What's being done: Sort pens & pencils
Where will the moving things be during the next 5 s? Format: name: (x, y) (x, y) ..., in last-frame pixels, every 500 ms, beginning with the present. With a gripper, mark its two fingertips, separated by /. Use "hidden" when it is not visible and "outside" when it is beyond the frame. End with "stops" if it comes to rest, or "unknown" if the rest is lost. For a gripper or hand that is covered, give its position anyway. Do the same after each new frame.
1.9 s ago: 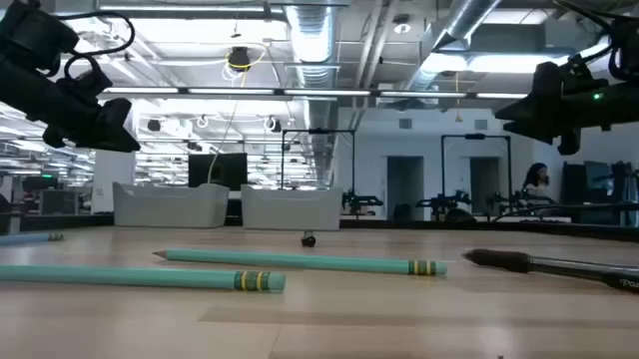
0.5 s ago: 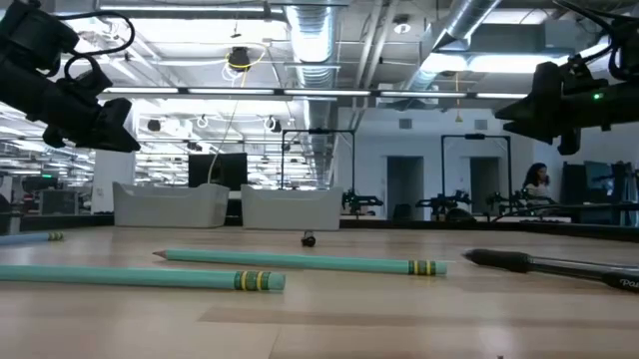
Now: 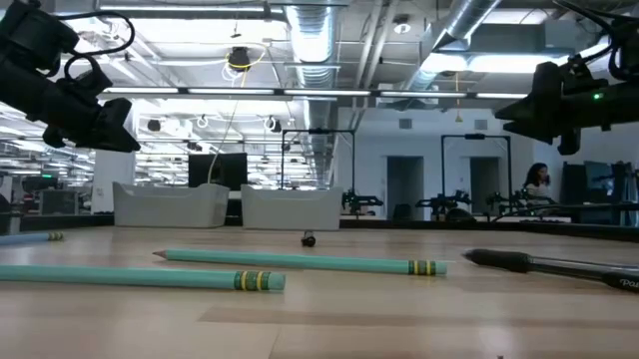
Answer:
robot's left gripper: (133, 151)/(139, 150) (133, 151)/(139, 150) (133, 151)/(139, 150) (133, 151)/(139, 150) (133, 151)/(139, 150) (115, 147)/(123, 147) (115, 147)/(123, 147) (111, 145)/(119, 146) (133, 136)/(139, 134) (132, 137)/(139, 133) (154, 112)/(159, 106)

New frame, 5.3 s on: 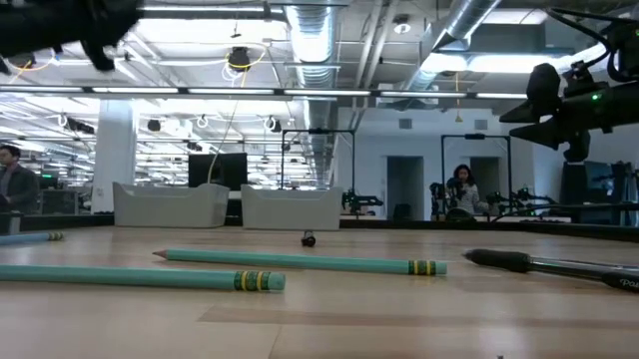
robot's left gripper: (144, 6)/outside outside (159, 40)/(158, 17) (171, 14)/outside (214, 15)/outside (189, 52)/(201, 38) (152, 67)/(173, 58) (131, 85)/(156, 81) (77, 126)/(105, 132) (46, 180)/(78, 188) (4, 217)/(47, 225)

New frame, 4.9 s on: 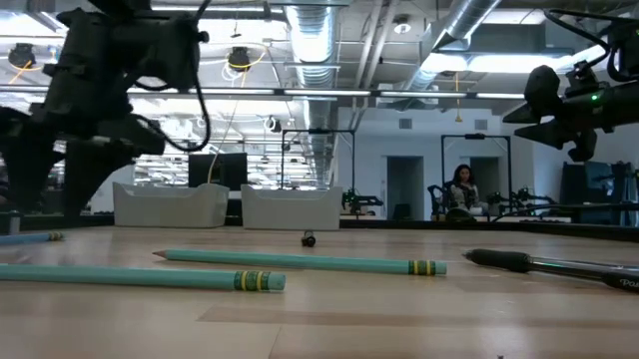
blue pencil: (14, 239) (14, 239) (14, 239) (14, 239) (14, 239) (15, 240) (18, 240) (19, 240) (20, 240) (20, 240) (87, 207)
robot's left gripper: (18, 214)/(59, 220) (8, 242)/(53, 247) (10, 250)/(53, 255) (11, 250)/(53, 254) (11, 250)/(51, 255) (21, 251)/(43, 253) (30, 251)/(41, 252) (35, 251)/(38, 252) (36, 251)/(38, 252) (42, 247)/(44, 248) (161, 193)/(162, 193)

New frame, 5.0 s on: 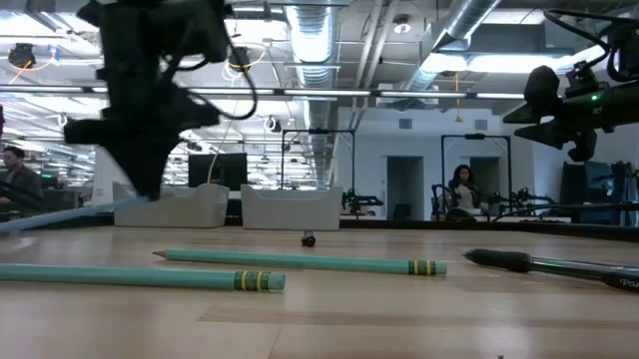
blue pencil: (80, 212) (194, 137) (182, 122) (165, 140) (170, 163) (178, 174) (180, 177) (176, 177) (173, 178) stops
robot's left gripper: (153, 198)/(154, 198) (236, 120)/(237, 120) (208, 117)/(208, 117) (202, 130)/(202, 130) (196, 172)/(196, 172) (216, 174)/(216, 174) (214, 175)/(215, 175) (209, 175)/(209, 175) (208, 177)/(208, 177) stops

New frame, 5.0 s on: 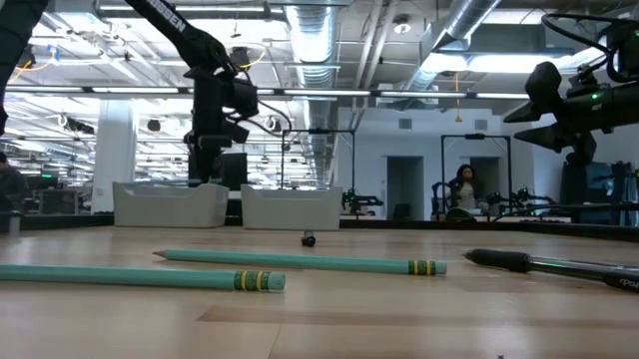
robot's left gripper: (204, 182)/(204, 182) (205, 197)/(205, 197) (205, 196)/(205, 197) (205, 196)/(206, 197) (224, 163)/(225, 164) (276, 67)/(278, 67) outside (258, 2)/outside (298, 36)/(298, 33) (312, 99)/(313, 94) (299, 107)/(297, 95)

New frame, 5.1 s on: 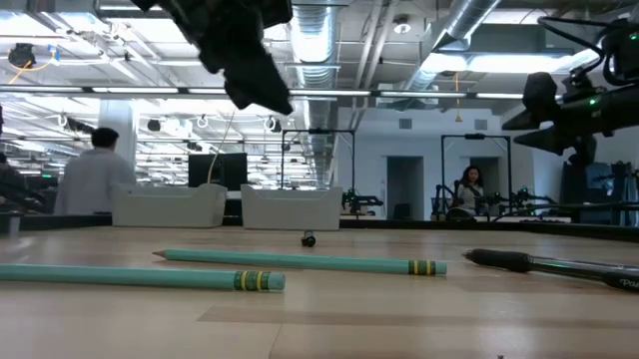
robot's left gripper: (289, 110)/(284, 98) (253, 125)/(243, 114) (254, 175)/(242, 172) (287, 201)/(275, 196) (293, 241)/(281, 241) (295, 257)/(284, 259) (302, 261)/(291, 263) (300, 264)/(291, 265) (300, 263)/(298, 264) stops
robot's right gripper: (502, 129)/(515, 143) (499, 156)/(513, 170) (498, 162)/(513, 176) stops

